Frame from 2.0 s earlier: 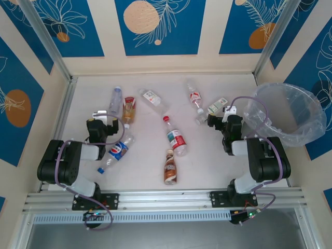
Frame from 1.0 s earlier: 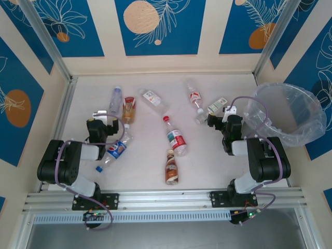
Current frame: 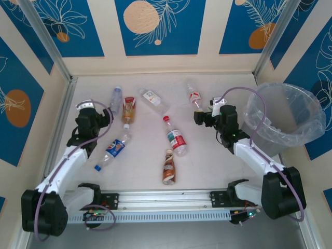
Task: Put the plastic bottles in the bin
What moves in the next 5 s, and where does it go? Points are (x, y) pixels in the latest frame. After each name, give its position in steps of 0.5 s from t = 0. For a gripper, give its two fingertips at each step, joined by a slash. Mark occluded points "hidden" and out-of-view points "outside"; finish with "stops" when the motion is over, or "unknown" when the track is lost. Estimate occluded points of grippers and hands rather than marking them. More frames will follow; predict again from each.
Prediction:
Pepsi bottle with blue cap: (115, 149) (117, 151) (117, 151) (116, 150) (116, 151) (121, 154) (123, 155) (128, 150) (144, 130) (153, 116) (154, 115)
robot's left gripper: (88, 116)/(106, 111) (95, 135)/(113, 128) (103, 146)/(122, 143) (108, 145)/(127, 145) (111, 148)/(129, 151) (117, 150)/(132, 152) (122, 151)/(131, 153) (126, 146)/(134, 147) (145, 120)/(152, 119) (154, 111)/(160, 109) (155, 110)/(161, 107)
robot's right gripper: (198, 111)/(216, 109) (198, 120)/(214, 125) (196, 123)/(210, 128) (195, 120)/(210, 127) (191, 114)/(206, 120) (193, 114)/(208, 120) (194, 115)/(210, 121) (189, 117)/(204, 121) (172, 127)/(183, 127) (156, 141)/(165, 136) (146, 139)/(154, 132)

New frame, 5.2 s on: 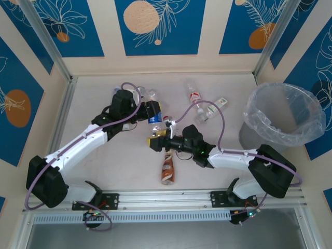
Pepsi bottle with blue cap: (155, 115) (155, 114) (170, 103) (208, 78) (251, 66) (266, 78) (282, 90) hidden hidden hidden hidden
robot's left gripper: (155, 109)/(161, 107) (153, 109)/(161, 106) (146, 106)/(159, 104) (132, 113)/(148, 109) (139, 116)/(154, 112) (140, 115)/(156, 111) (140, 115)/(156, 111) (140, 115)/(156, 111) (139, 117)/(155, 113) (139, 120)/(156, 116) (140, 129)/(157, 125)
robot's right gripper: (147, 139)/(154, 134) (153, 140)/(156, 138) (171, 131)/(174, 128) (199, 107)/(204, 106) (246, 97)/(252, 98) (275, 106)/(282, 109) (273, 108)/(284, 114) (271, 107)/(286, 117) (264, 103)/(282, 115) (256, 93)/(275, 104) (224, 91)/(242, 98)

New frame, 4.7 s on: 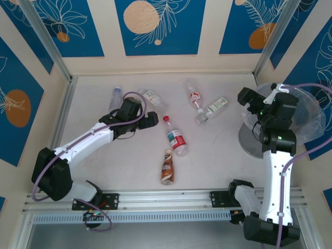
brown coffee bottle: (168, 169) (168, 169) (168, 169) (168, 169) (168, 169) (167, 169) (165, 169) (164, 165) (162, 151) (160, 138) (161, 138)
robot's left gripper: (138, 124)/(155, 119) (143, 133)/(161, 131) (152, 146)/(170, 147) (157, 153)/(173, 156) (162, 155)/(173, 157) (164, 155)/(172, 157) (163, 156)/(171, 158) (161, 151)/(168, 152) (156, 138)/(164, 138) (155, 131)/(162, 131) (157, 130)/(163, 131)
robot's right gripper: (245, 90)/(264, 100) (213, 93)/(231, 98) (190, 111)/(207, 114) (191, 114)/(208, 119) (192, 113)/(209, 118) (193, 114)/(210, 119) (193, 115)/(210, 120) (194, 117)/(211, 122) (192, 119)/(209, 124) (182, 124)/(197, 125) (175, 132)/(188, 128)

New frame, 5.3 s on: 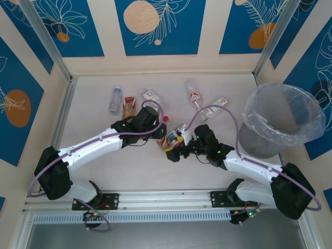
brown coffee bottle: (162, 139) (161, 138) (161, 138) (162, 139) (162, 139) (167, 135) (181, 126) (208, 104) (242, 95) (277, 90) hidden
water bottle with red cap: (176, 137) (176, 137) (177, 137) (178, 138) (179, 137) (180, 137) stops
robot's left gripper: (158, 130)/(164, 130) (157, 129)/(162, 128) (154, 129)/(159, 129) (154, 130)/(160, 129) (149, 127)/(158, 124) (133, 124)/(149, 118) (125, 125)/(142, 117) (125, 125)/(142, 118) (127, 126)/(144, 119) (129, 128)/(146, 121) (130, 129)/(147, 122)
robot's right gripper: (165, 150)/(175, 138) (156, 147)/(166, 133) (154, 138)/(163, 128) (155, 138)/(161, 131) (155, 137)/(160, 131) (160, 135)/(164, 129) (175, 123)/(181, 118) (200, 98)/(207, 94) (235, 84)/(244, 83) (274, 80)/(284, 82) (279, 93)/(288, 96)

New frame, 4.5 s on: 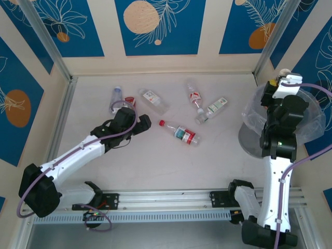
robot's left gripper: (129, 128)/(146, 121) (130, 129)/(147, 122) (131, 129)/(147, 121) (131, 129)/(147, 122) (133, 131)/(149, 124) (134, 131)/(150, 124) (134, 131)/(150, 124) (133, 131)/(149, 123) (130, 132)/(146, 124) (125, 134)/(141, 125) (124, 135)/(139, 126)
robot's right gripper: (275, 81)/(285, 82) (279, 93)/(288, 96) (277, 101)/(289, 105) (278, 103)/(297, 113) (263, 98)/(285, 108) (245, 92)/(267, 99) (205, 99)/(224, 97) (181, 118)/(197, 113) (171, 129)/(186, 122) (164, 131)/(176, 121) (158, 131)/(167, 122)

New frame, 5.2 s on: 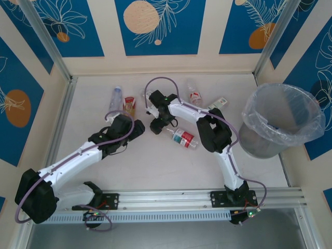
water bottle with red cap: (180, 136) (180, 136) (181, 135) (185, 134) (188, 136) (195, 130) (205, 122) (220, 110) (236, 96) (248, 85) hidden
robot's left gripper: (124, 136)/(139, 126) (124, 136)/(139, 127) (126, 136)/(142, 127) (130, 136)/(146, 128) (132, 135)/(147, 128) (132, 136)/(148, 129) (133, 137)/(148, 129) (134, 137)/(149, 129) (134, 137)/(150, 130) (134, 137)/(150, 130) (136, 135)/(152, 128)
robot's right gripper: (157, 131)/(165, 121) (159, 130)/(164, 124) (160, 124)/(163, 121) (165, 116)/(169, 113) (171, 112)/(176, 109) (180, 105)/(184, 103) (201, 91)/(206, 90) (212, 80)/(219, 78) (237, 64)/(245, 63) (262, 47)/(271, 46) (275, 56)/(285, 55)

